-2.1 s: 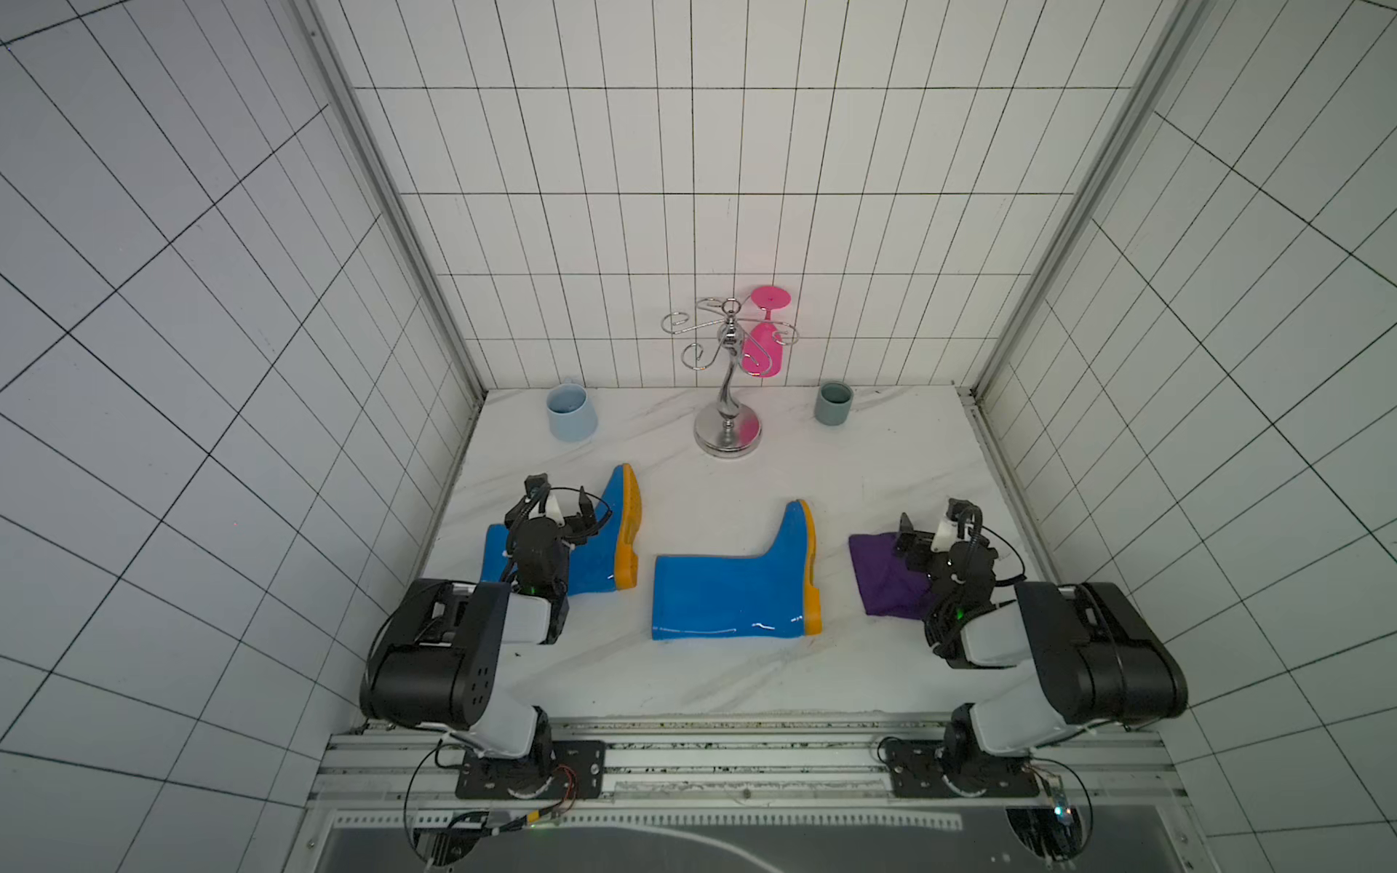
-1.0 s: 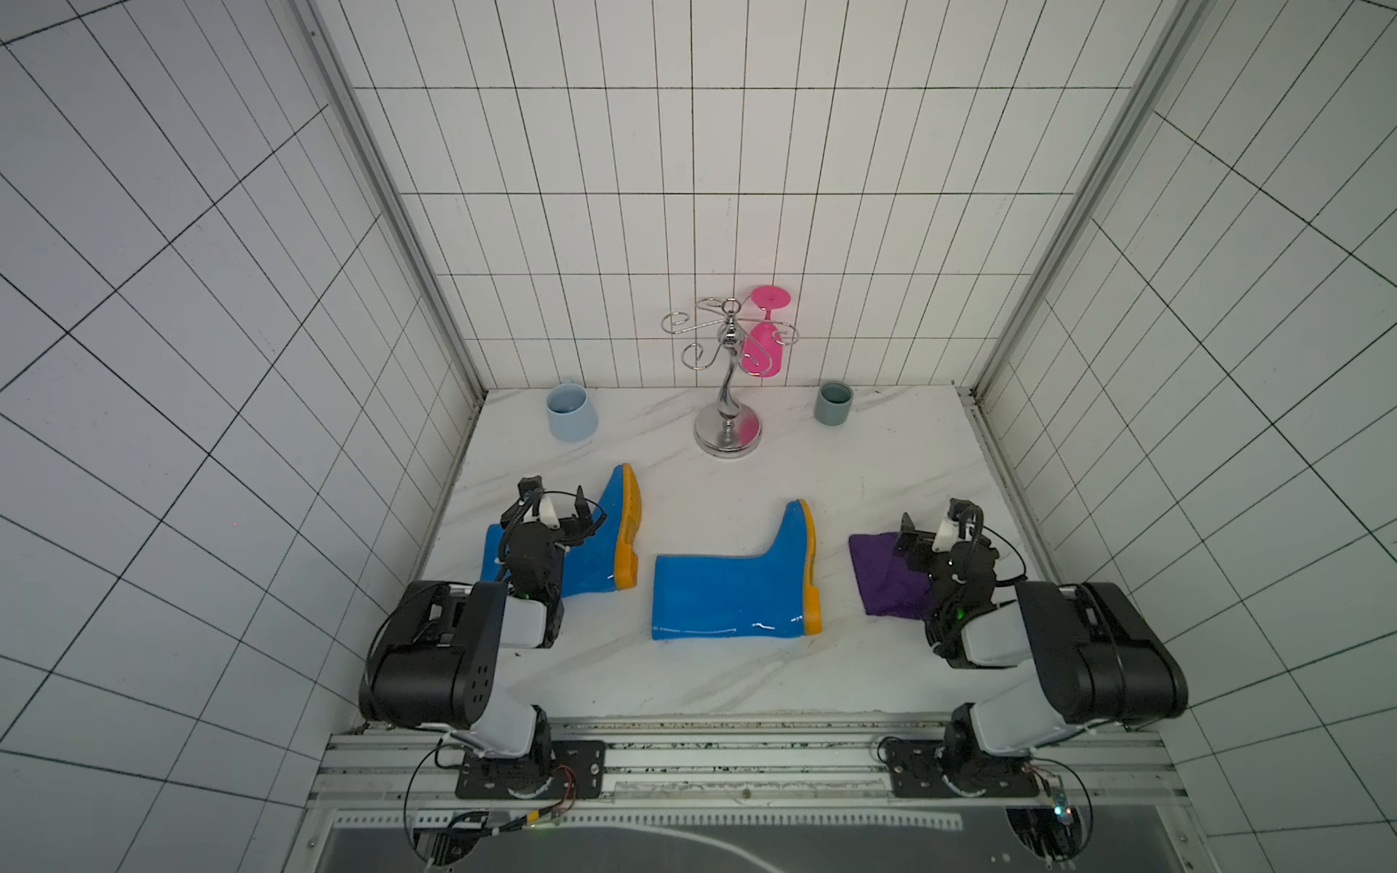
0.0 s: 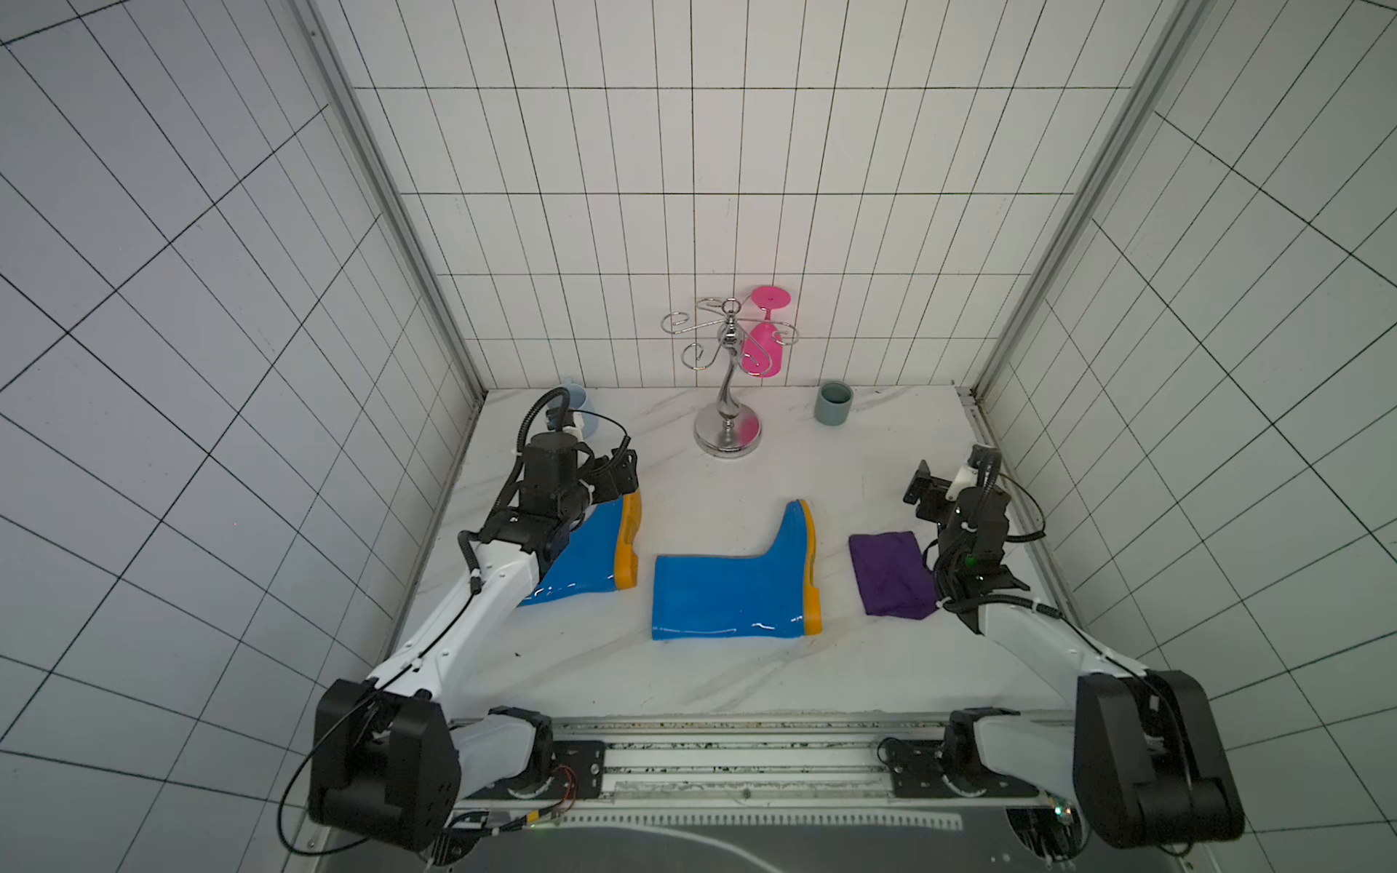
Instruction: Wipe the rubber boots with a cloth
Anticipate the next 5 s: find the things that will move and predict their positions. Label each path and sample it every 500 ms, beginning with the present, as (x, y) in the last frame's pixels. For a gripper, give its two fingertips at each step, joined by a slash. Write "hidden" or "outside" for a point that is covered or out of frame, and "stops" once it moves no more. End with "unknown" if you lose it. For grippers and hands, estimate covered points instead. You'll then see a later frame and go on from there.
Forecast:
purple cloth: (895, 574) (895, 574) (895, 574) (894, 572) (893, 570) (893, 570) (891, 567) (880, 563) (847, 556) (813, 551) (774, 558)
robot's left gripper: (586, 468)/(634, 455) (614, 560)/(659, 548) (639, 586)/(687, 582) (632, 597)/(677, 590) (635, 607)/(676, 600) (655, 600)/(677, 595) (661, 600)/(666, 599) stops
robot's right gripper: (923, 463)/(980, 479) (897, 504)/(953, 518) (881, 560)/(929, 571) (876, 572)/(912, 580) (879, 568)/(905, 574) (879, 567)/(904, 572) (879, 567)/(904, 572) (875, 565)/(881, 566) (871, 553)/(874, 553) (804, 558)/(807, 558) (791, 578)/(794, 577)

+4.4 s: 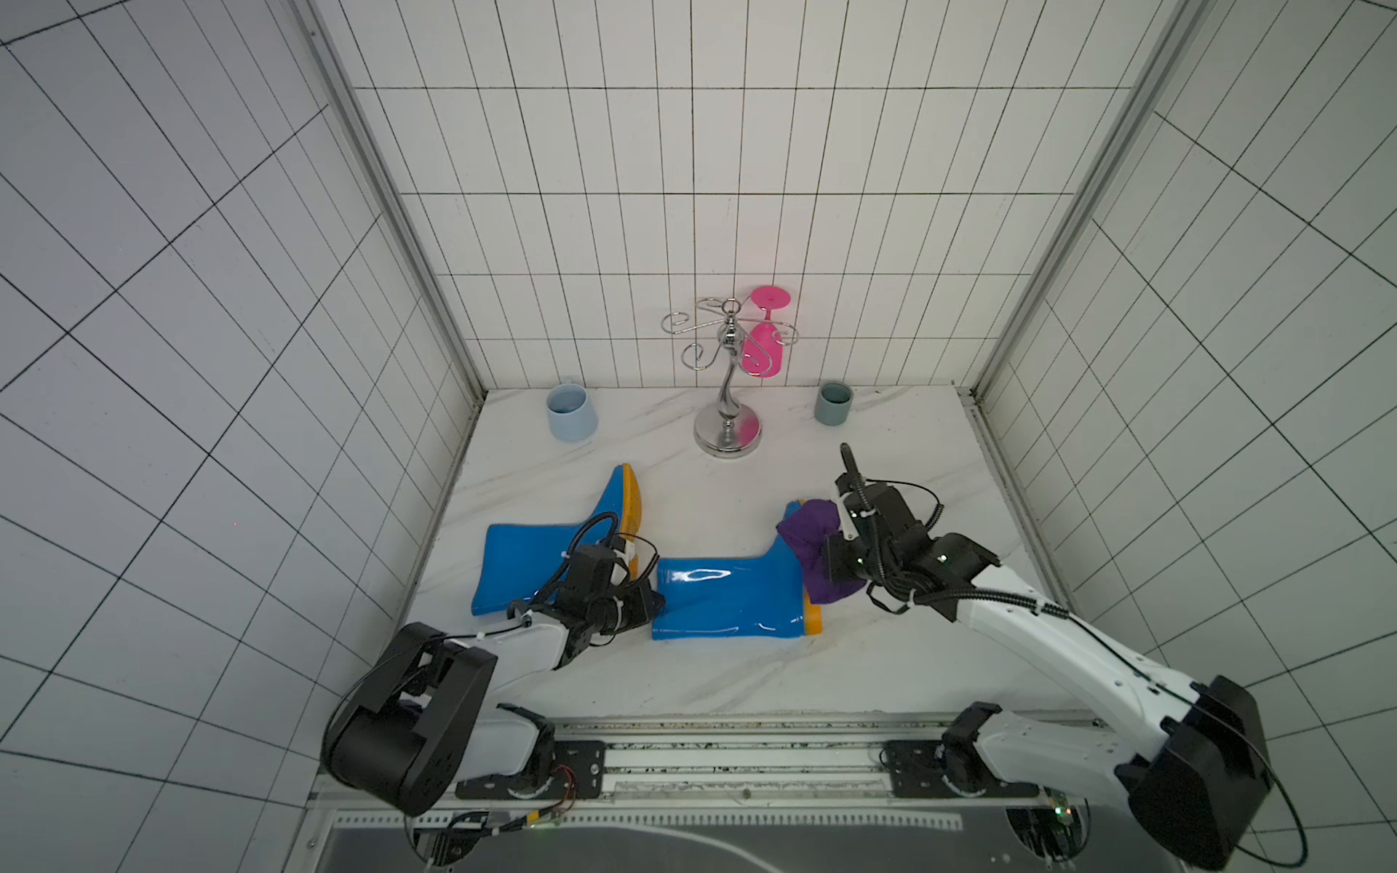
purple cloth: (821, 550) (782, 557) (743, 564) (750, 568) (768, 572) (787, 575) (769, 590) (743, 607) (724, 622) (718, 633) (711, 644)
robot's right gripper: (822, 550)/(825, 550) (795, 574)/(798, 574) (751, 565)/(754, 564) (686, 573)/(689, 572) (691, 588)/(694, 586) (782, 583)/(785, 582) (757, 570)/(760, 568) (696, 612)/(699, 610) (760, 611)/(763, 610) (789, 603)/(793, 601) (716, 630)/(719, 628)

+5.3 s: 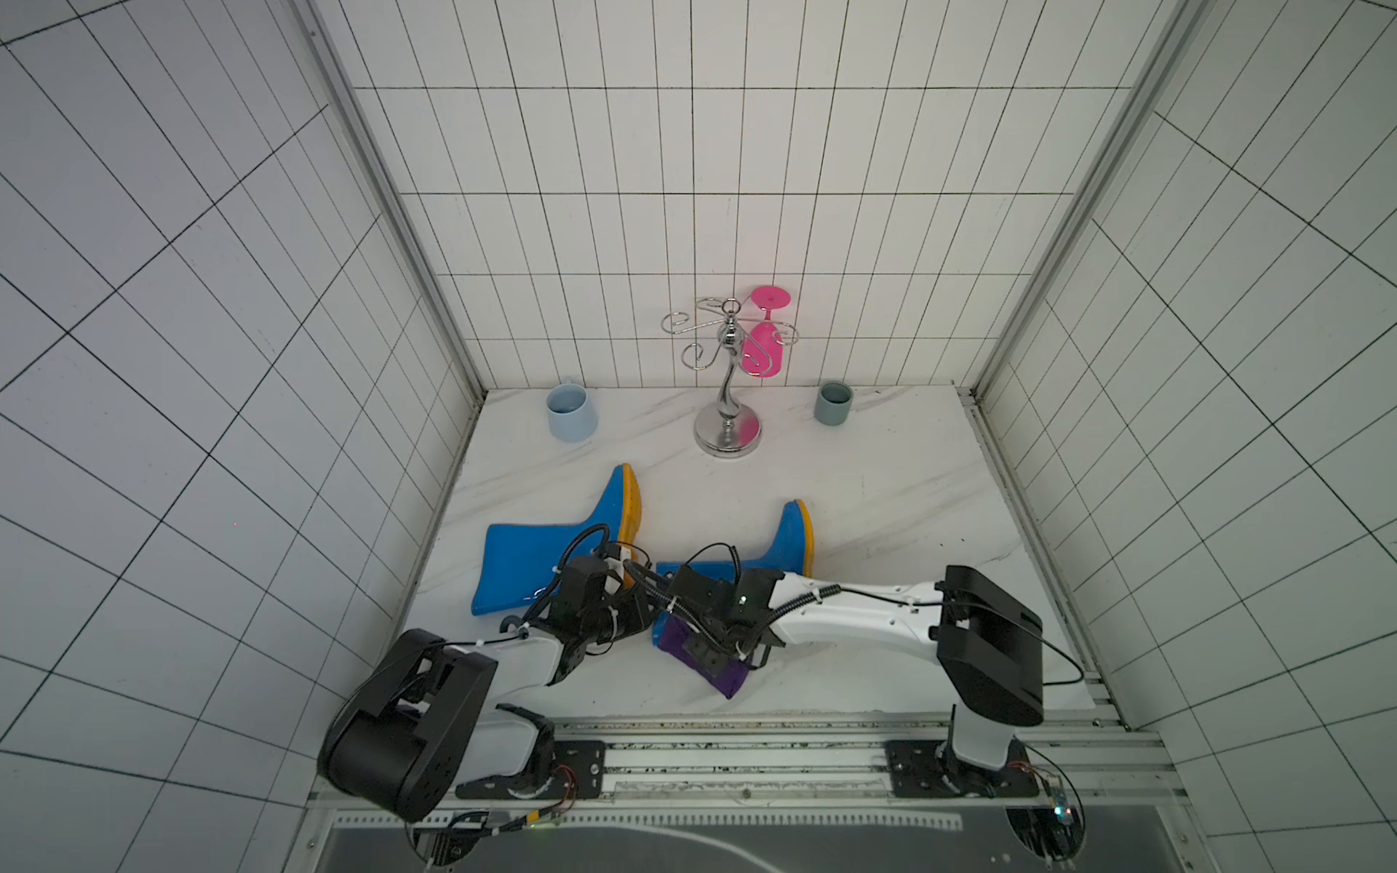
purple cloth: (707, 650) (740, 637) (781, 630) (790, 619) (773, 600) (774, 567) (778, 532) (783, 515) (785, 530) (782, 575) (803, 598)
robot's right gripper: (707, 644)/(709, 641) (739, 629)/(741, 626) (796, 629)/(799, 627) (797, 609)/(800, 607) (774, 594)/(777, 592) (779, 562)/(782, 560) (780, 516)/(783, 515) (783, 508)/(786, 507) (792, 527)/(795, 526) (783, 571)/(786, 570) (788, 614)/(791, 612)

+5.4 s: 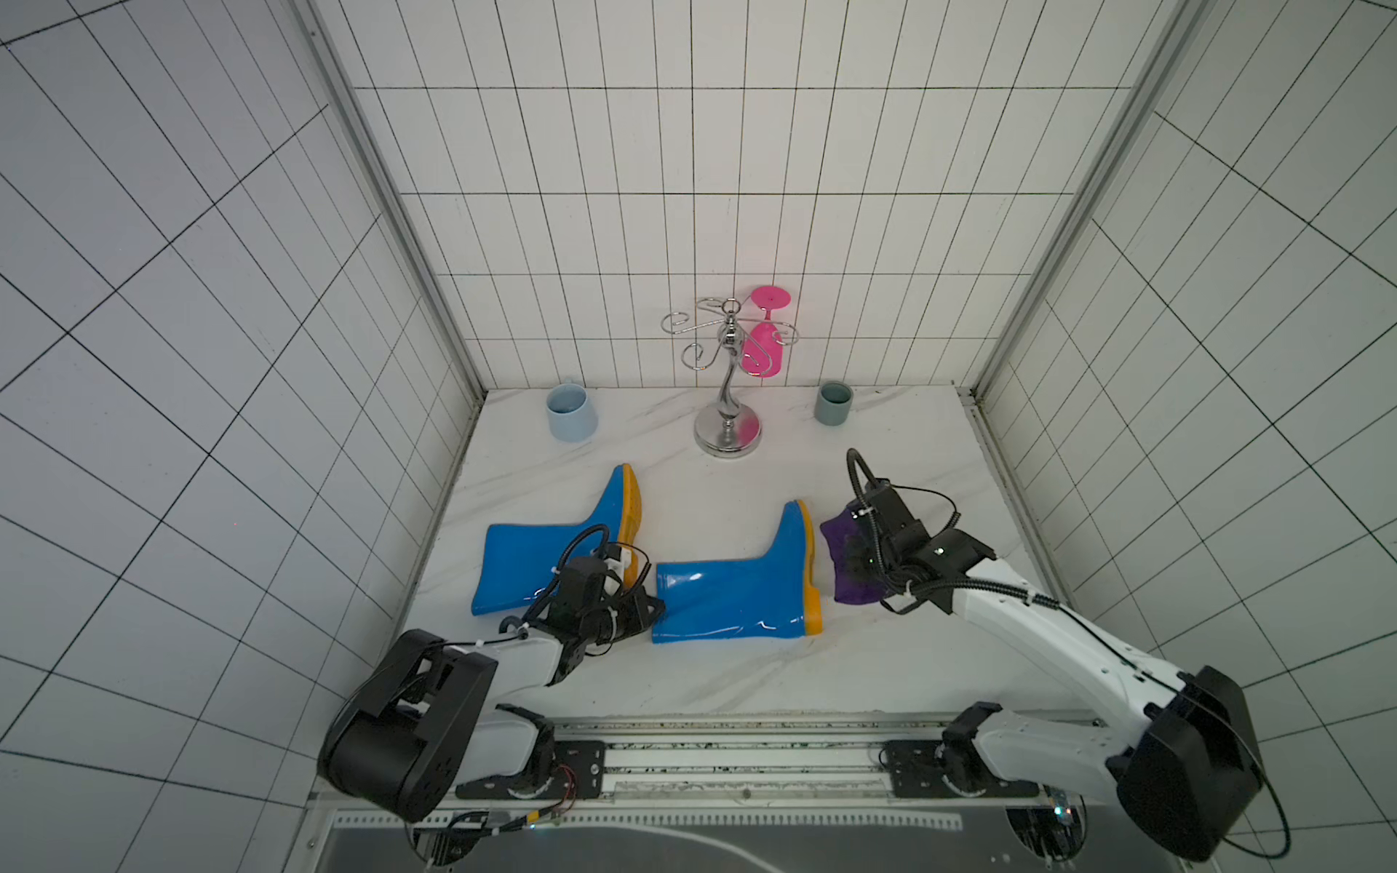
blue rubber boot with orange sole: (747, 587) (747, 587) (747, 587) (720, 563) (674, 539) (740, 561) (762, 565) stops
purple cloth: (858, 557) (923, 559) stops
robot's left gripper: (663, 607)/(664, 607) (663, 608)/(663, 607) (663, 606)/(663, 606) (649, 528)/(650, 528) (719, 512)/(720, 512) (822, 575)/(822, 575) (853, 572)/(854, 572) (851, 549)/(874, 547) (704, 516)/(726, 515) (682, 572)/(703, 572) (691, 563)/(711, 563)
robot's right gripper: (859, 555)/(862, 555) (915, 558)/(919, 559) (905, 544)/(939, 558) (916, 525)/(949, 539) (914, 521)/(947, 535) (923, 515)/(957, 529) (927, 514)/(961, 528) (927, 513)/(960, 528) (926, 525)/(959, 539) (922, 536)/(954, 550) (921, 538)/(953, 552)

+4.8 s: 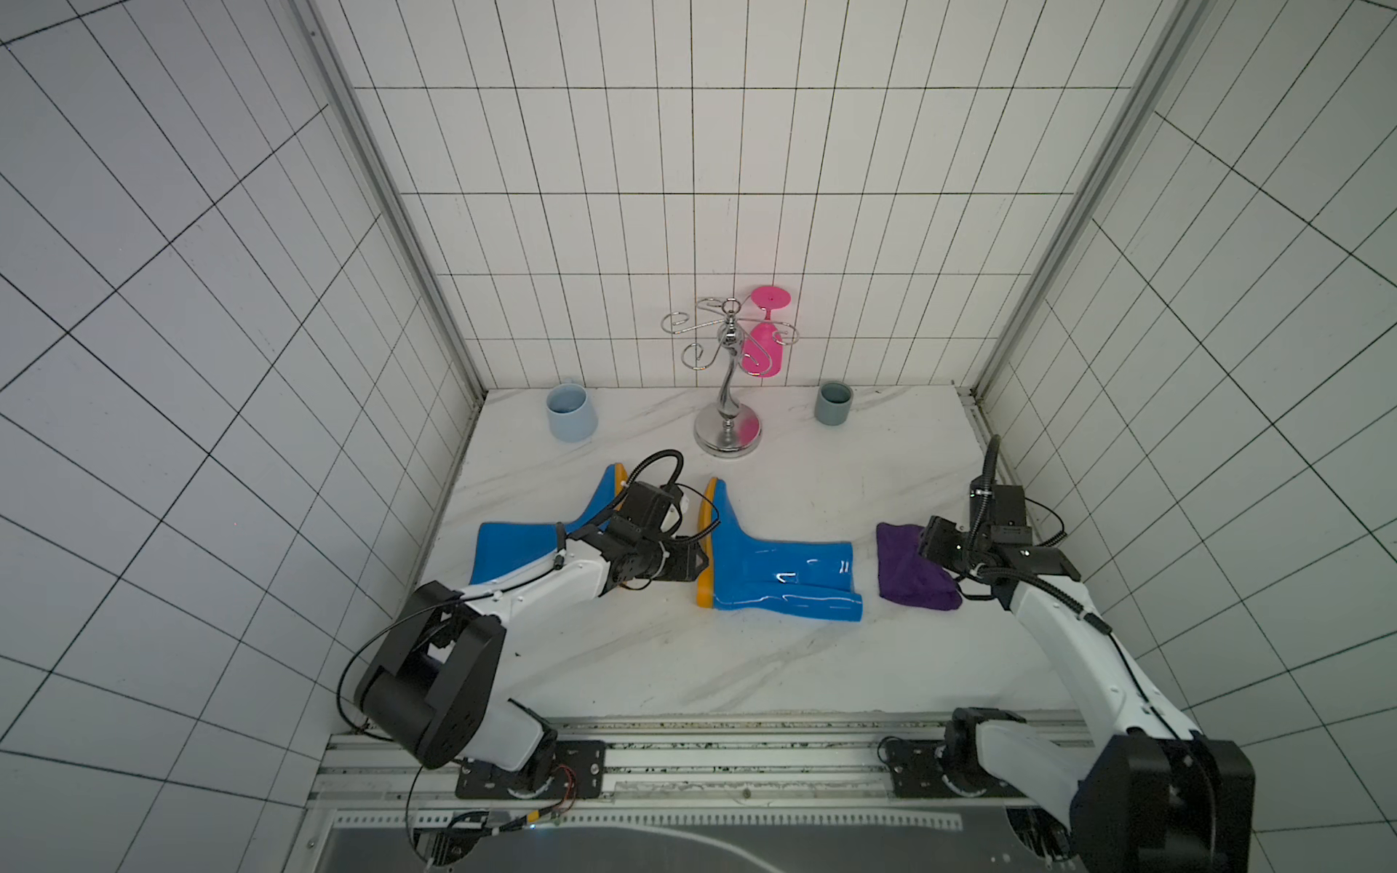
purple cloth: (917, 565) (917, 565) (917, 563) (911, 549) (866, 529) (777, 535) (742, 535) (751, 536) (758, 532) (761, 535) (792, 556)
robot's right gripper: (922, 537)/(954, 551) (918, 540)/(950, 554) (898, 569)/(931, 580) (908, 564)/(910, 565) (871, 541)/(874, 542) (772, 547)/(774, 547) (736, 547)/(738, 546) (786, 558)/(789, 558) (851, 557)/(853, 558) (754, 551)/(757, 550) (770, 579)/(773, 579)

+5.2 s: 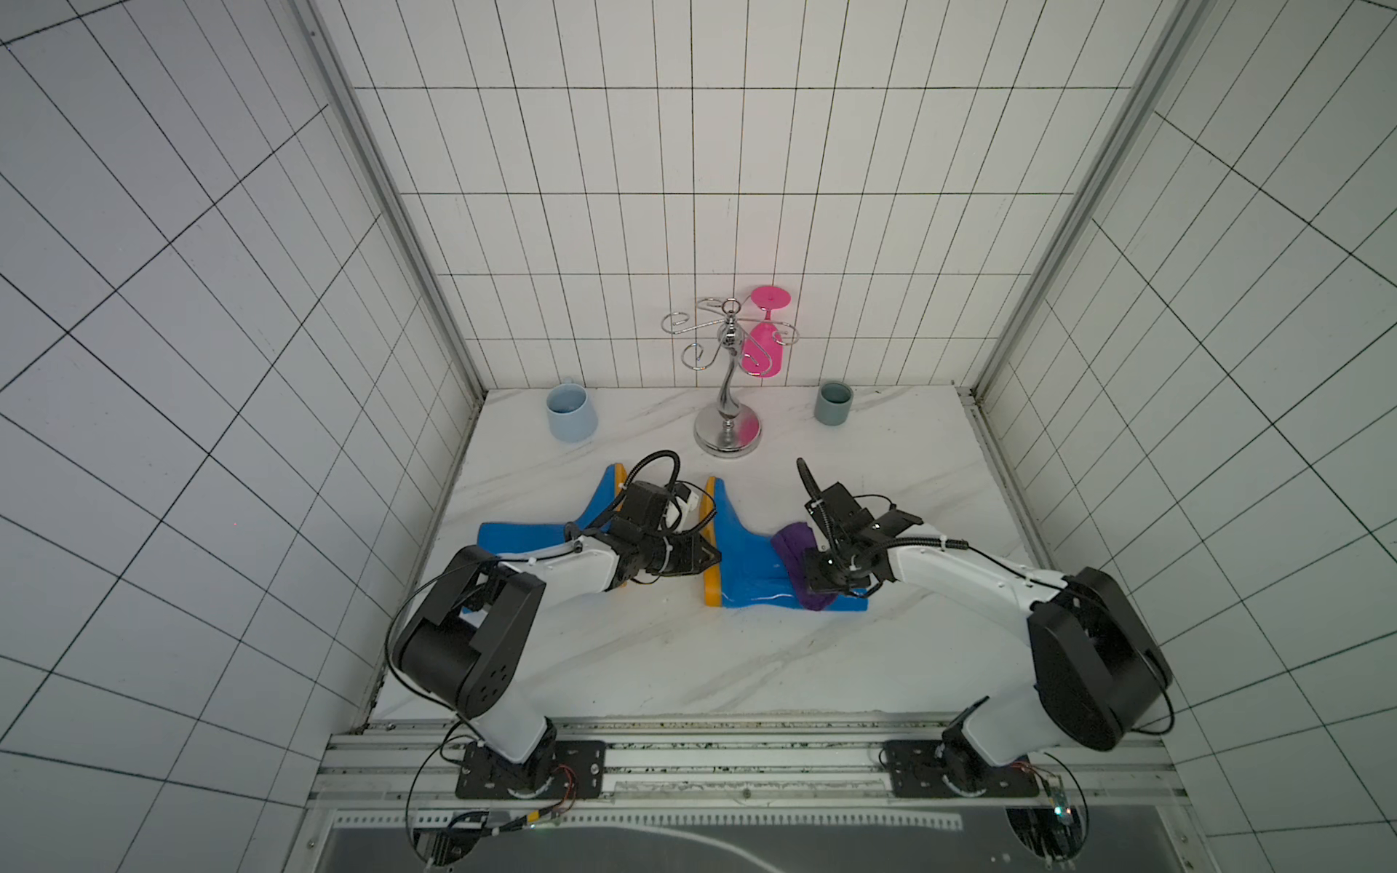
purple cloth: (806, 565) (835, 561) (788, 578) (776, 597) (838, 593) (809, 562) (775, 560) (758, 567) (754, 555) (749, 518) (747, 498)
robot's right gripper: (814, 581)/(817, 581) (859, 582)/(862, 582) (768, 579)/(771, 578) (765, 605)/(768, 604) (854, 610)/(857, 610) (836, 577)/(839, 577) (766, 586)/(769, 586) (746, 577)/(748, 576) (742, 565)/(745, 564) (741, 519)/(743, 518) (740, 487)/(743, 486)

